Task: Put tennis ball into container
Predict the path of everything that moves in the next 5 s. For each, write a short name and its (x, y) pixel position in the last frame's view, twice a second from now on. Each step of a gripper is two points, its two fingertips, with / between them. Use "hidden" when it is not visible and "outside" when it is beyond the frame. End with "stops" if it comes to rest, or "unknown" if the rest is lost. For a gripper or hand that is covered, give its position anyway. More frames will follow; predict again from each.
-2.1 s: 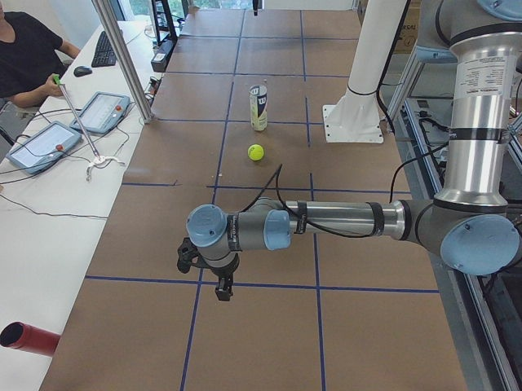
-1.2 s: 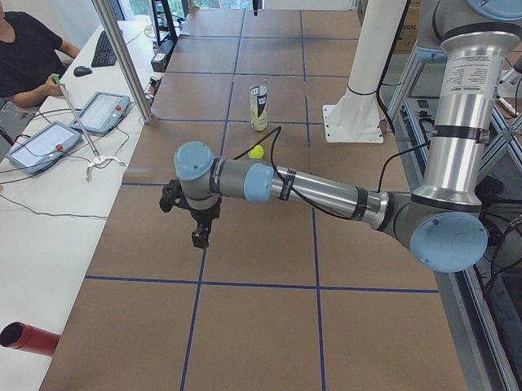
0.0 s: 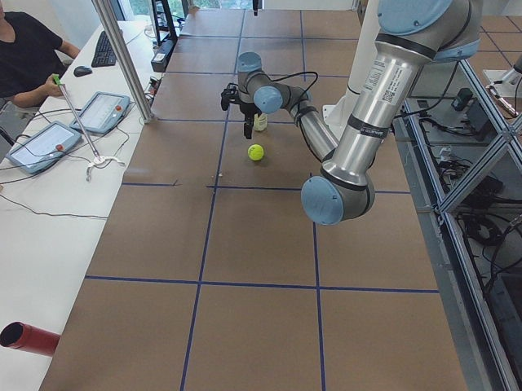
yellow tennis ball: (256, 152) (256, 152) (256, 152) (256, 152) (256, 152) (256, 152) (256, 152) (255, 150) (244, 128) (246, 102) (253, 76)
robot gripper: (248, 138)/(249, 134) (254, 147)/(254, 142) (259, 156)/(259, 149) (259, 159)/(259, 152) (259, 162)/(259, 155) (256, 163)/(257, 156) (255, 161)/(256, 154) (253, 157)/(253, 151) (242, 135)/(243, 128) (245, 109)/(245, 103) (253, 83)/(253, 77)

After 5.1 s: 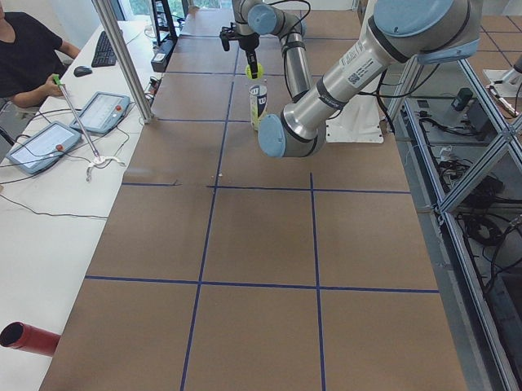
yellow tennis ball: (254, 71) (256, 78) (257, 85) (258, 93) stops
robot gripper: (254, 77)/(254, 72) (256, 80)/(256, 75) (258, 83)/(258, 78) (260, 86)/(260, 81) (248, 98)/(249, 93) (237, 143)/(238, 138) (227, 212)/(228, 206) (216, 281)/(219, 275) (221, 299)/(223, 292) (226, 302)/(228, 295) (227, 301)/(229, 294)

